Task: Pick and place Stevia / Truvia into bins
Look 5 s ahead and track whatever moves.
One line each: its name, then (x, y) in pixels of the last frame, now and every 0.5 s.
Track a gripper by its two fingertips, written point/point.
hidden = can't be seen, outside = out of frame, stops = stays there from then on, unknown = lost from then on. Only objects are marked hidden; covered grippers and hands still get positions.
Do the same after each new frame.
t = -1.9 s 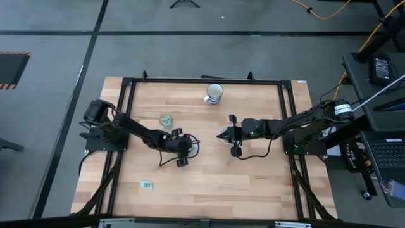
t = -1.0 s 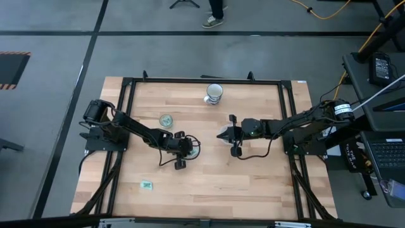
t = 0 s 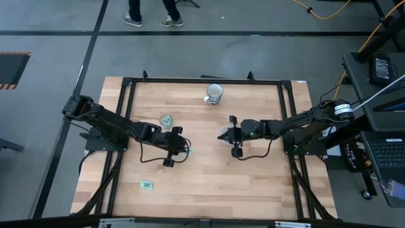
green sweetener packet: (189, 149) (184, 148) (179, 141) (173, 130) (166, 124) stops
robot's left gripper: (186, 151)/(186, 151) (183, 151)/(183, 151) (177, 144)/(177, 144) (171, 129)/(171, 129) (165, 122)/(165, 122) (163, 121)/(163, 121) (163, 122)/(163, 122) (162, 120)/(162, 120) (162, 123)/(162, 123) (162, 123)/(162, 123) (164, 120)/(165, 123)

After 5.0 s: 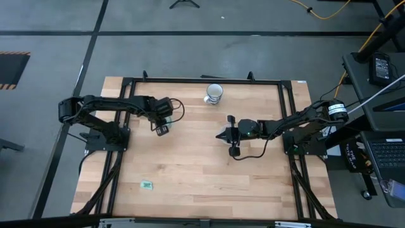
robot's left gripper: (164, 120)/(165, 123) (167, 116)/(168, 119) (167, 125)/(167, 125) (168, 140)/(168, 140) (165, 151)/(165, 151) (164, 156)/(164, 156) (156, 170)/(156, 170) (151, 185)/(151, 185) (149, 186)/(150, 188) (151, 181)/(154, 188) (148, 182)/(153, 188)
robot's right gripper: (216, 138)/(216, 137) (216, 138)/(216, 137) (216, 141)/(216, 140) (216, 144)/(216, 143) (214, 143)/(214, 142) (213, 142)/(213, 141) (213, 142)/(213, 141) (214, 147)/(213, 146) (213, 146)/(213, 145) (214, 148)/(213, 147) (214, 152)/(214, 151)

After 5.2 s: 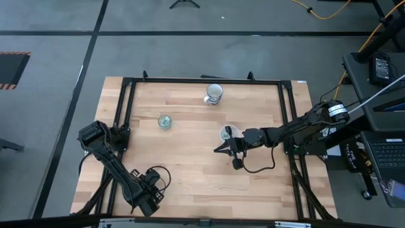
green sweetener packet: hidden hidden hidden hidden hidden (170, 172) (184, 170) (195, 161) (199, 155) (201, 152) (203, 152)
robot's left gripper: (147, 182)/(153, 187) (148, 184)/(154, 189) (150, 189)/(151, 190) (152, 194)/(152, 194) (165, 181)/(165, 181) (171, 176)/(171, 176) (184, 174)/(184, 175) (192, 166)/(192, 166) (197, 158)/(197, 158) (196, 155)/(196, 155) (202, 156)/(202, 156)
robot's right gripper: (214, 152)/(214, 151) (214, 152)/(214, 151) (214, 152)/(213, 151) (214, 152)/(213, 151) (214, 152)/(213, 151) (214, 151)/(213, 150) (214, 151)/(213, 150) (215, 156)/(215, 155) (214, 151)/(213, 150) (213, 152)/(211, 144) (208, 153)/(206, 144)

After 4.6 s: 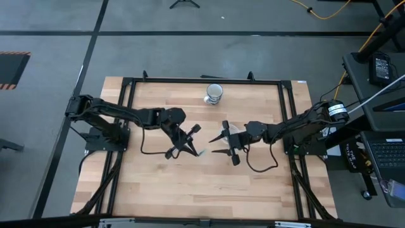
green sweetener packet: (202, 152) (204, 152) (205, 153) (206, 152) (206, 152) (206, 152) (206, 146) (218, 136) (225, 134) stops
robot's left gripper: (197, 155)/(197, 155) (203, 156)/(203, 156) (202, 156)/(202, 156) (203, 156)/(203, 156) (205, 154)/(205, 154) (207, 150)/(205, 153) (195, 137)/(194, 140) (185, 136)/(185, 136) (176, 128)/(176, 128) stops
robot's right gripper: (212, 152)/(209, 143) (207, 154)/(205, 145) (207, 153)/(204, 145) (206, 152)/(206, 151) (206, 151)/(206, 151) (206, 152)/(206, 152) (206, 147)/(206, 147) (217, 135)/(217, 135) (229, 128)/(229, 128) (231, 133)/(231, 133) (228, 135)/(229, 134)

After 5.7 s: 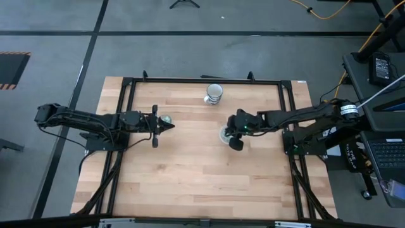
robot's left gripper: (175, 126)/(175, 126) (175, 126)/(175, 126) (175, 125)/(175, 125) (172, 123)/(172, 123) (164, 121)/(164, 121) (158, 118)/(158, 118) (159, 120)/(159, 120) (160, 118)/(160, 118) stops
robot's right gripper: (225, 132)/(226, 131) (226, 126)/(226, 126) (231, 128)/(231, 128) (230, 129)/(230, 129) (230, 129)/(230, 129) (230, 129)/(230, 129) (230, 129)/(230, 129) (232, 126)/(232, 125) (244, 117)/(244, 116) (247, 118)/(247, 118) (247, 120)/(247, 120)

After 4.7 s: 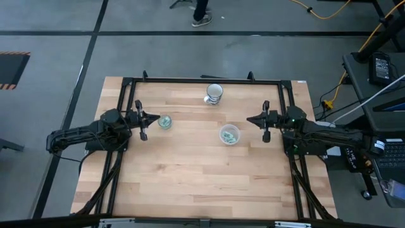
robot's right gripper: (247, 119)/(247, 119) (247, 120)/(247, 120) (247, 120)/(247, 120) (247, 121)/(247, 120) (247, 128)/(247, 128) (253, 139)/(253, 139) stops

